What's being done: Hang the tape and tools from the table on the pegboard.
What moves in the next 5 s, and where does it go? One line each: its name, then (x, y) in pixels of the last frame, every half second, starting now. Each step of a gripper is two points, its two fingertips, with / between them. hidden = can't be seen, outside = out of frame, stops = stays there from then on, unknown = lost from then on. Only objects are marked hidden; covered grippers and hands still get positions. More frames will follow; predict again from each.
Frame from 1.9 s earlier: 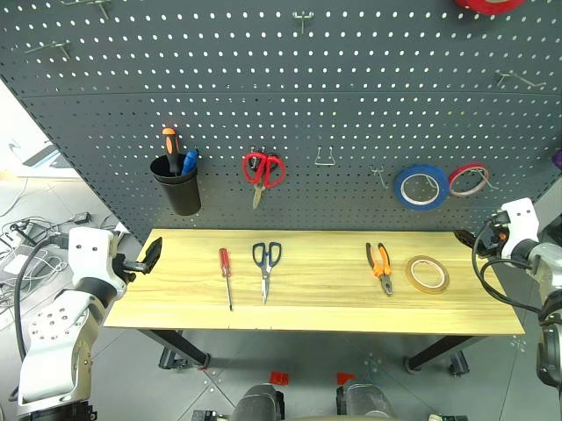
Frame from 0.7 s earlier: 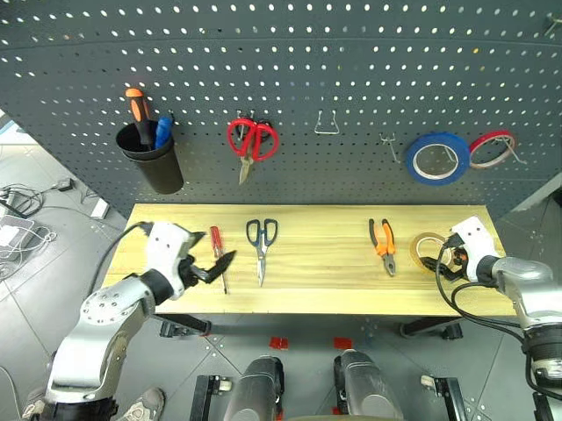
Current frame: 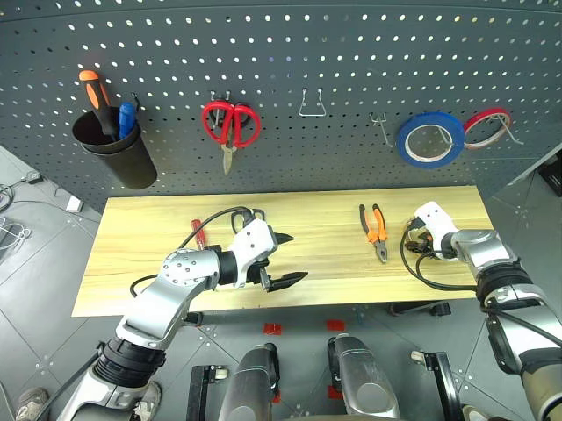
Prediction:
yellow tape roll: (425, 234) (418, 213) (400, 171) (385, 158) (370, 144) (366, 136) (361, 138) (356, 137) (363, 137) stops
orange and black pliers: (374, 232) (371, 230) (368, 228) (367, 228) (366, 228) (363, 225) (360, 223) (319, 208) (282, 49) (278, 46) (270, 42)
blue-handled scissors: (249, 239) (246, 239) (244, 238) (244, 237) (244, 237) (241, 237) stops
red-handled screwdriver: (203, 250) (200, 250) (199, 250) (198, 249) (197, 249) (193, 249) stops
left gripper: (308, 273)/(294, 239) (301, 270)/(285, 236) (296, 266)/(279, 232) (284, 275)/(269, 241) (273, 284)/(259, 249) (268, 287)/(256, 253) (269, 285)/(255, 252) (244, 252)/(218, 227) (250, 210)/(220, 186) (265, 209)/(236, 185) (258, 197)/(227, 174)
right gripper: (407, 246)/(423, 235) (394, 230)/(406, 221) (370, 198)/(380, 189) (363, 210)/(381, 203) (357, 222)/(382, 216) (351, 233)/(376, 230) (357, 231)/(367, 230) (318, 219)/(328, 217) (273, 73)/(297, 64) (266, 63)/(296, 51) (260, 60)/(288, 48)

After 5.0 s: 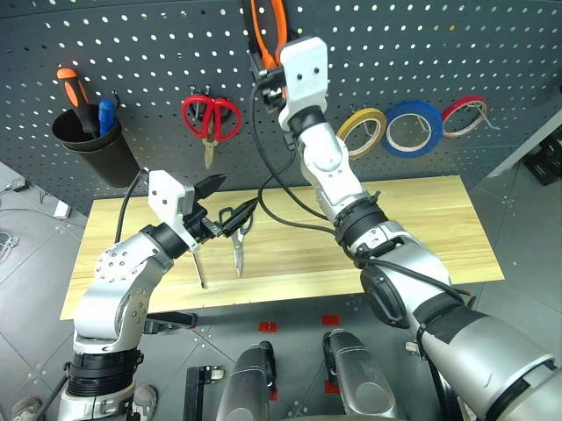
yellow tape roll: (360, 133) (365, 134) (369, 135) (369, 134) (371, 134) (372, 135) (373, 135) (368, 134) (372, 135) (367, 135) (367, 135)
orange and black pliers: (270, 42) (279, 48) (287, 63) (299, 74) (305, 78) (311, 80) (313, 80) (305, 79) stops
blue-handled scissors: (236, 237) (240, 236) (241, 235) (242, 235) (243, 234) (245, 233) (246, 232) (237, 233) (220, 189) (211, 132) (220, 139)
left gripper: (258, 197)/(227, 174) (258, 196)/(226, 174) (258, 195)/(225, 173) (253, 200)/(218, 183) (241, 213)/(205, 205) (245, 234)/(213, 232) (247, 244)/(232, 243) (235, 248)/(228, 246) (213, 215)/(204, 213) (208, 168)/(194, 163) (221, 188)/(193, 177)
right gripper: (260, 60)/(288, 48) (266, 66)/(297, 53) (276, 82)/(305, 66) (280, 118)/(311, 100) (268, 182)/(302, 160) (260, 256)/(279, 220) (258, 259)/(275, 222) (276, 247)/(295, 212) (283, 250)/(299, 201) (282, 232)/(299, 183) (277, 229)/(294, 182)

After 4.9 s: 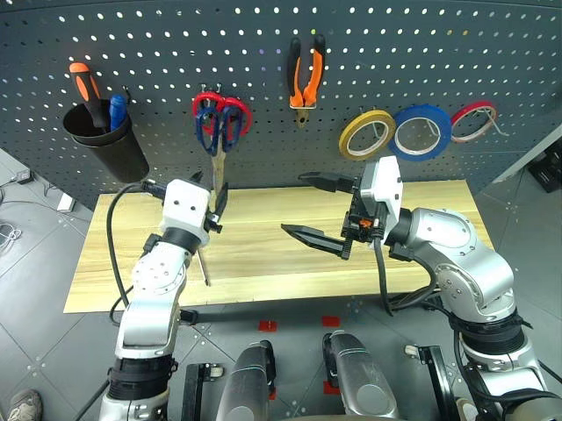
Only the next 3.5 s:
blue-handled scissors: (219, 140) (227, 132) (227, 129) (221, 128) stops
red-handled screwdriver: (197, 246) (199, 245) (194, 246) (180, 251) (140, 204) (43, 72) (48, 31) (65, 95)
left gripper: (227, 182)/(201, 171) (195, 209)/(161, 203) (186, 229)/(159, 229) (183, 241)/(169, 244) (147, 203)/(135, 204) (52, 66)/(37, 68) (59, 13)/(34, 13) (70, 43)/(18, 62)
right gripper: (281, 225)/(298, 177) (262, 245)/(278, 200) (255, 253)/(270, 210) (261, 251)/(275, 209) (268, 253)/(280, 204) (268, 253)/(277, 197) (259, 240)/(268, 184) (260, 235)/(270, 182)

